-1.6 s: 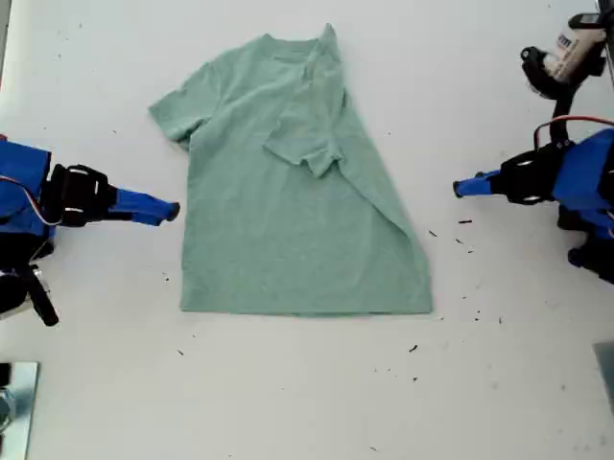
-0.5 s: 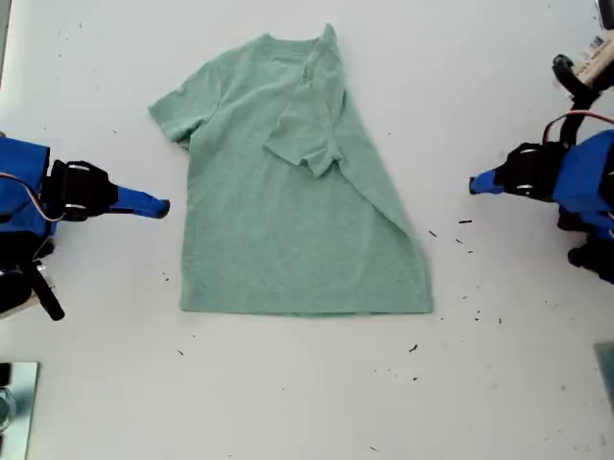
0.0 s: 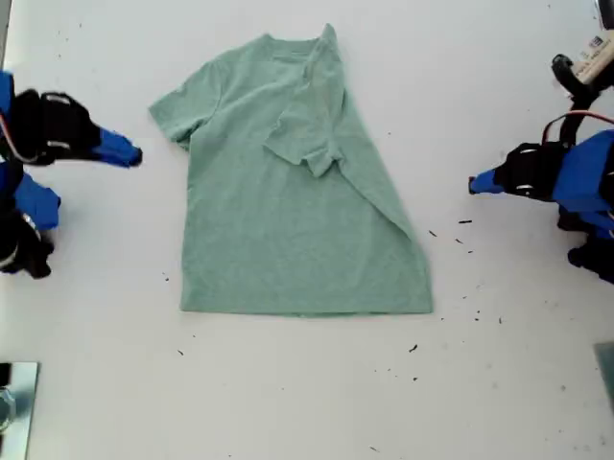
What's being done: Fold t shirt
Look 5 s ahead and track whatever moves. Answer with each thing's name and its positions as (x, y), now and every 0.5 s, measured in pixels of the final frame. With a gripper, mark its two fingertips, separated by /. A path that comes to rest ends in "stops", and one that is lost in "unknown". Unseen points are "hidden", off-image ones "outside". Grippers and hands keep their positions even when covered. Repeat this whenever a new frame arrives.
green t-shirt: (286, 190) (286, 190) (286, 190) (286, 190) (285, 190) (276, 187) (269, 178) (276, 185) (282, 191) stops
robot's left gripper: (149, 155)/(149, 155) (135, 69)/(134, 69) (143, 68)/(117, 71) (162, 114)/(137, 117) (163, 130)/(157, 131) (156, 87)/(156, 87) (171, 56)/(170, 56) (269, 109)/(269, 109) (309, 114)/(289, 113) (210, 112)/(210, 112) (172, 183)/(172, 183)

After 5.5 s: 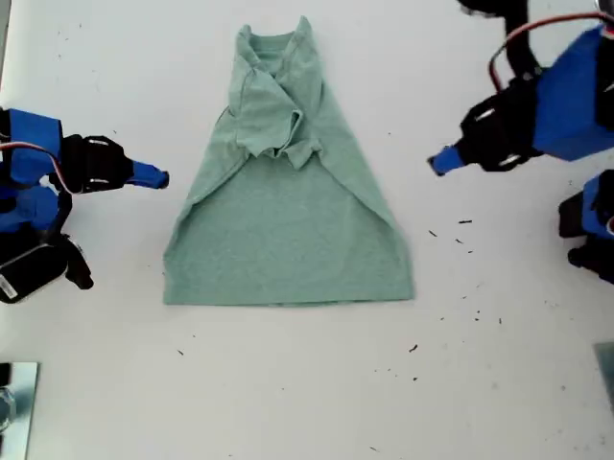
green t-shirt: (285, 194) (285, 194) (285, 194) (295, 195) (301, 196) (296, 194) (289, 190) stops
robot's left gripper: (173, 182)/(173, 182) (173, 181)/(173, 181) (173, 181)/(173, 181) (173, 181)/(173, 181) (173, 181)/(173, 181) (173, 181)/(173, 181) (173, 181)/(173, 181) (173, 181)/(173, 181) (173, 184)/(173, 184) (181, 211)/(180, 211) (185, 247)/(162, 237)
robot's right gripper: (449, 156)/(443, 159) (424, 186)/(395, 204) (415, 246)/(390, 258) (418, 260)/(417, 260) (413, 236)/(412, 237) (347, 232)/(346, 233) (330, 253)/(302, 270) (442, 193)/(433, 197) (474, 191)/(472, 192) stops

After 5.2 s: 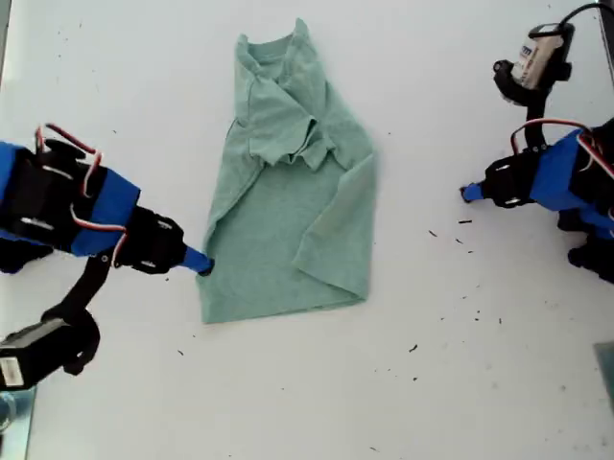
green t-shirt: (288, 190) (287, 190) (278, 185) (287, 176) (293, 179) (296, 180) (296, 180) (296, 180) (296, 180) (297, 181) (296, 189)
robot's left gripper: (187, 262)/(164, 253) (205, 283)/(187, 275) (198, 262)/(198, 262) (260, 262)/(260, 261) (311, 286)/(291, 276) (254, 196)/(232, 191) (160, 232)/(159, 232) (190, 253)/(165, 247) (241, 278)/(214, 266) (266, 284)/(240, 272) (279, 290)/(278, 289)
robot's right gripper: (473, 191)/(470, 191) (471, 190)/(469, 191) (469, 191)/(467, 191) (469, 190)/(466, 191) (468, 189)/(465, 190) (469, 190)/(466, 191) (469, 190)/(467, 191) (426, 195)/(396, 210) (366, 246)/(333, 267) (353, 270)/(321, 291) (341, 281)/(339, 282)

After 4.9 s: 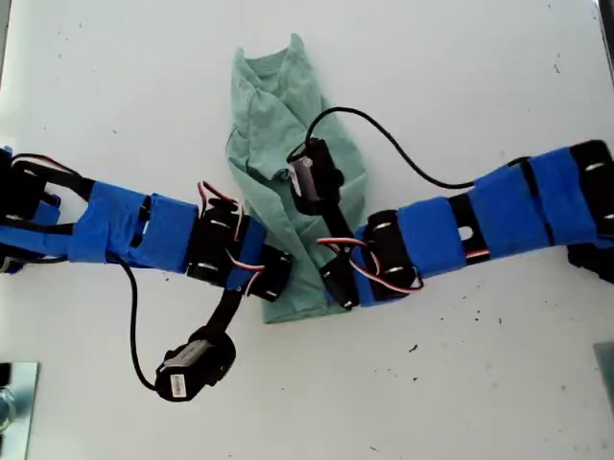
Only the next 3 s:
green t-shirt: (297, 182) (291, 208) (285, 234) (280, 212) (276, 183) (272, 155) (272, 155)
robot's left gripper: (275, 288)/(271, 286) (279, 323)/(278, 323) (276, 365)/(276, 365) (279, 198)/(278, 198) (178, 67)/(156, 79) (165, 128)/(150, 134) (173, 198)/(164, 200)
robot's right gripper: (343, 280)/(335, 285) (333, 304)/(331, 306) (330, 309)/(329, 311) (302, 136)/(299, 137) (344, 71)/(304, 74) (454, 90)/(425, 87) (473, 167)/(456, 162)

